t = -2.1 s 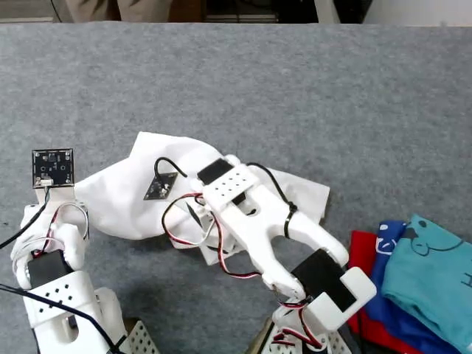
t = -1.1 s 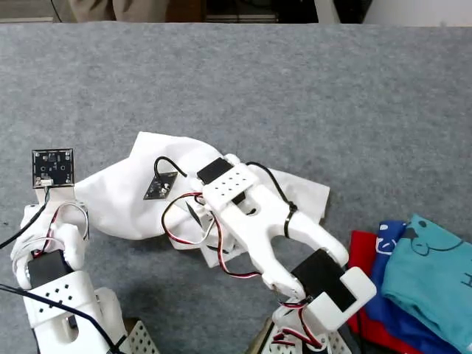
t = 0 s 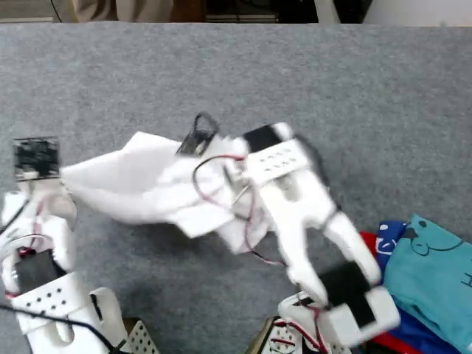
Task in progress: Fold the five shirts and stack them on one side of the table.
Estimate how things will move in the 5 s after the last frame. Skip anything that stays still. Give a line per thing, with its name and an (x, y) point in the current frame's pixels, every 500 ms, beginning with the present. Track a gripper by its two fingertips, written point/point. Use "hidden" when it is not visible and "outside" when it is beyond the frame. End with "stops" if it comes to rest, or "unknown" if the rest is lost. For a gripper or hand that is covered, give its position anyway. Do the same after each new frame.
white printed T-shirt: (184, 189) (171, 184) (202, 195) (224, 200) (205, 155) (205, 149) (203, 151) (206, 168) (206, 183) (206, 188) (206, 192)
left gripper: (59, 178)/(54, 179) (1, 170)/(0, 174) (0, 171)/(0, 177) (1, 149)/(0, 154) (33, 80)/(23, 83) (83, 83)/(77, 84) (94, 75)/(88, 75) (108, 121)/(102, 121) (108, 150)/(103, 150) (109, 177)/(103, 177) (109, 205)/(103, 204)
right gripper: (249, 217)/(255, 215) (334, 139)/(345, 135) (433, 129)/(445, 124) (457, 155)/(466, 153) (352, 15)/(364, 11) (292, 30)/(299, 27) (294, 33)/(301, 30) (301, 68)/(308, 63) (299, 137)/(306, 133) (301, 184)/(307, 179) (303, 231)/(308, 225)

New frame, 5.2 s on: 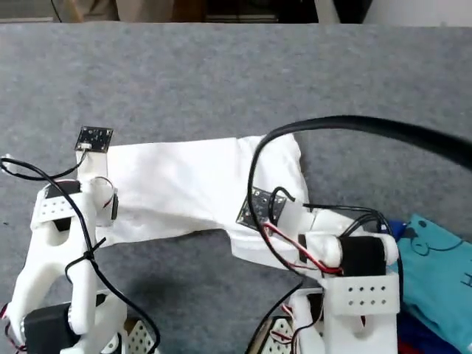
left gripper: (109, 215)/(103, 215) (119, 226)/(104, 222) (113, 225)/(91, 219) (107, 188)/(88, 190) (104, 166)/(89, 172) (99, 164)/(85, 170) (94, 163)/(81, 169) (92, 173)/(80, 178) (93, 191)/(81, 196) (94, 210)/(82, 213) (100, 221)/(87, 224)
right gripper: (304, 249)/(308, 243) (299, 253)/(304, 243) (296, 258)/(303, 241) (292, 215)/(304, 201) (288, 174)/(303, 165) (287, 154)/(302, 146) (285, 133)/(300, 128) (286, 128)/(300, 124) (288, 132)/(300, 128) (290, 136)/(301, 132) (290, 137)/(301, 133)

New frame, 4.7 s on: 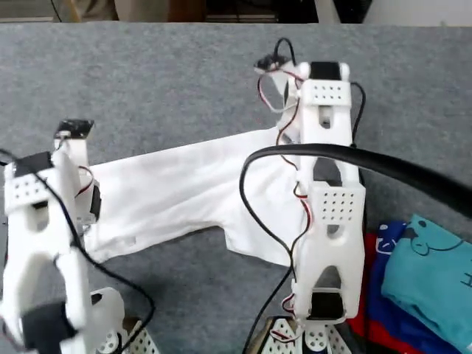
white printed T-shirt: (204, 194) (204, 194) (204, 194) (204, 194) (204, 194) (203, 194) (202, 195) (198, 192) (195, 191) stops
left gripper: (94, 217)/(83, 220) (103, 223)/(90, 227) (91, 218)/(80, 224) (93, 225)/(84, 231) stops
right gripper: (291, 137)/(301, 134) (289, 137)/(301, 133) (276, 218)/(286, 205) (266, 267)/(274, 249) (258, 260)/(265, 242) (259, 254)/(264, 244) (261, 237)/(264, 232) (257, 197)/(261, 192) (246, 158)/(249, 153) (240, 154)/(244, 146) (238, 164)/(244, 150)

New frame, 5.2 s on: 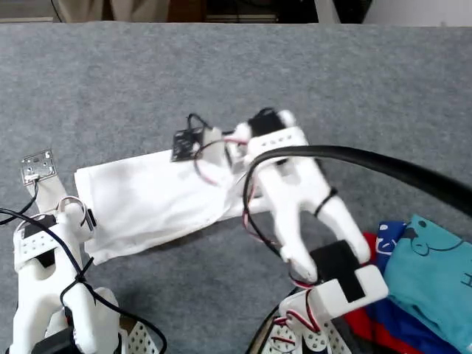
white printed T-shirt: (193, 191) (193, 191) (193, 191) (193, 191) (187, 192) (170, 193) (188, 189) (215, 184) (220, 181) stops
left gripper: (94, 226)/(85, 232) (94, 226)/(85, 232) (83, 198)/(62, 218) (100, 212)/(76, 223) (95, 213)/(84, 218) (69, 205)/(63, 209) (133, 185)/(127, 186) (220, 161)/(214, 160) (263, 160)/(257, 159) (283, 156)/(260, 155) (187, 139)/(172, 139)
right gripper: (237, 168)/(243, 152) (208, 177)/(214, 161) (263, 153)/(274, 140) (323, 145)/(339, 140) (336, 141)/(351, 138) (343, 140)/(357, 137) (350, 139)/(362, 136) (355, 137)/(367, 135) (355, 137)/(367, 135) (355, 137)/(367, 135) (339, 136)/(353, 132)

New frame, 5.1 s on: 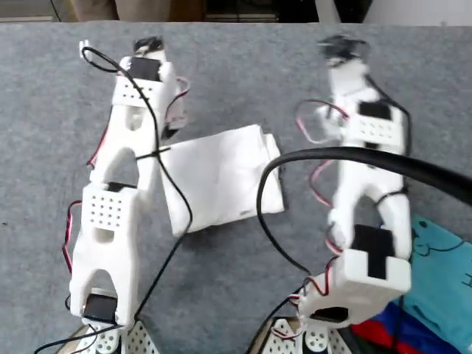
left gripper: (168, 136)/(155, 136) (136, 155)/(126, 156) (116, 166)/(109, 168) (115, 165)/(108, 167) (115, 165)/(108, 167) (115, 165)/(108, 167) (115, 165)/(108, 167) (117, 165)/(110, 167) (136, 162)/(128, 164) (172, 152)/(159, 157) (186, 154)/(168, 162)
right gripper: (336, 136)/(350, 131) (263, 149)/(274, 142) (228, 162)/(237, 155) (247, 174)/(256, 171) (291, 193)/(301, 192) (242, 159)/(251, 153) (243, 184)/(252, 181) (264, 183)/(273, 178) (281, 169)/(290, 165) (300, 171)/(312, 166) (302, 198)/(319, 197)

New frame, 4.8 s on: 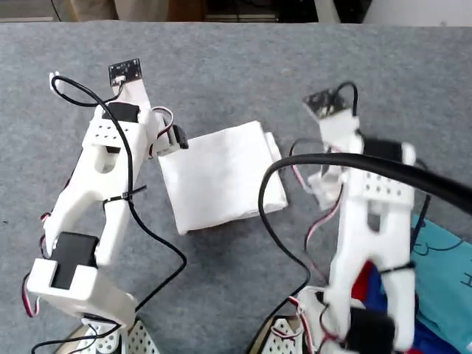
white printed T-shirt: (222, 178) (222, 178) (222, 178) (222, 177) (225, 176) (227, 175) (251, 167) (335, 194) (422, 225) (454, 273) (456, 280)
left gripper: (186, 146)/(167, 156) (187, 167)/(170, 170) (187, 166)/(170, 170) (187, 165)/(170, 170) (187, 165)/(172, 170) (186, 165)/(174, 170) (181, 151)/(172, 156) (205, 156)/(195, 160) (232, 164)/(221, 167) (232, 164)/(221, 167) (202, 161)/(189, 164)
right gripper: (319, 201)/(332, 196) (277, 193)/(301, 199) (256, 189)/(291, 197) (241, 185)/(283, 194) (251, 183)/(279, 188) (261, 181)/(276, 183) (292, 169)/(300, 169) (376, 197)/(383, 199) (461, 230)/(468, 233) outside outside

